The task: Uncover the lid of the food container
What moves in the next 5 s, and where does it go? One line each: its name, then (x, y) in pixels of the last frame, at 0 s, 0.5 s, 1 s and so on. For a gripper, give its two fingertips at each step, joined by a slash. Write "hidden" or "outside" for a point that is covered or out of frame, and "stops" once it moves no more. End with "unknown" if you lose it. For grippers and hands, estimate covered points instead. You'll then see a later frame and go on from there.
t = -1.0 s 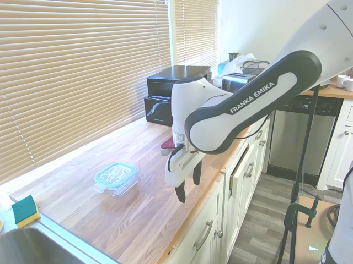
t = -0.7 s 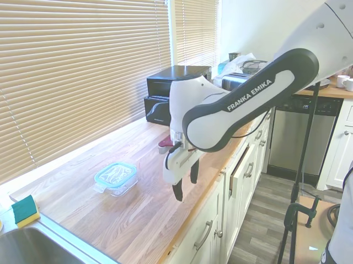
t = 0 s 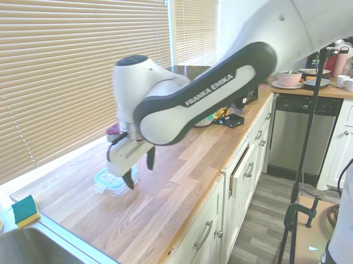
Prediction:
clear container lid with teal rim: (116, 175) (116, 175) (116, 175) (116, 175) (116, 175) (116, 175) (116, 174) (115, 174) (115, 173) (116, 167) (117, 160)
gripper: (148, 168)/(132, 185) (107, 173)/(88, 195) (98, 173)/(85, 196) (98, 172)/(89, 195) (102, 170)/(97, 194) (102, 175)/(98, 199) (104, 179)/(101, 199) (102, 180)/(100, 189) (101, 183)/(101, 183) (100, 177)/(100, 177) (101, 156)/(101, 156)

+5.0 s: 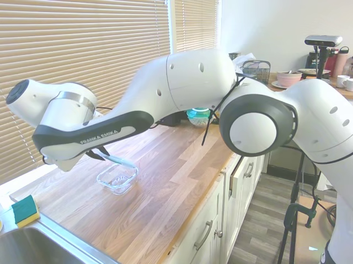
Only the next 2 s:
clear container lid with teal rim: (117, 160) (126, 154) (141, 157) (151, 161) (158, 165)
gripper: (101, 156)/(101, 156) (114, 142)/(114, 142) (137, 146)/(137, 146) (163, 151)/(163, 151) (172, 157)/(172, 157)

